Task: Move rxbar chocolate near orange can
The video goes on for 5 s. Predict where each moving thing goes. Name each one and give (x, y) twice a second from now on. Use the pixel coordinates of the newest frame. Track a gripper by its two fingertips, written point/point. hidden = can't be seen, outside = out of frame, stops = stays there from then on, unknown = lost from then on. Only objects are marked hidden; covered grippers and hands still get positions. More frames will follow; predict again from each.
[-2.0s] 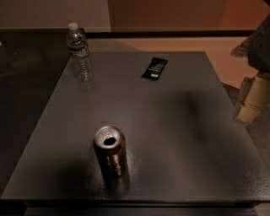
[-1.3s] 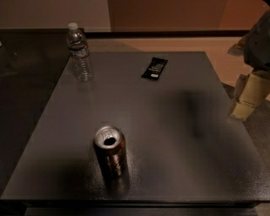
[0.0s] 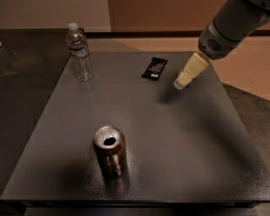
robot gripper: (178, 86)/(202, 46) (159, 81)/(191, 46) (148, 77)/(190, 49) (141, 73)/(191, 51) (140, 74)/(190, 53) (139, 77)/(188, 55) (138, 77)/(187, 57) (136, 74)/(186, 58) (135, 72)/(185, 59) (135, 71)/(182, 62) (137, 74)/(179, 67)

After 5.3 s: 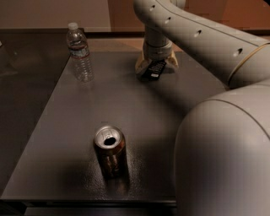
black rxbar chocolate bar: (155, 68) (154, 68) (155, 68) (157, 68) (157, 68) (153, 70) (148, 75) (144, 82) (138, 91) (133, 100) (132, 103)
robot gripper: (138, 76)/(177, 71) (141, 74)/(165, 72) (146, 72)/(160, 72) (152, 71)/(160, 71) (156, 69)/(160, 69) (152, 72)/(156, 70) (149, 78)/(153, 76) (148, 87)/(152, 82) (146, 97)/(149, 92) (143, 107)/(147, 101) (143, 110)/(146, 104)

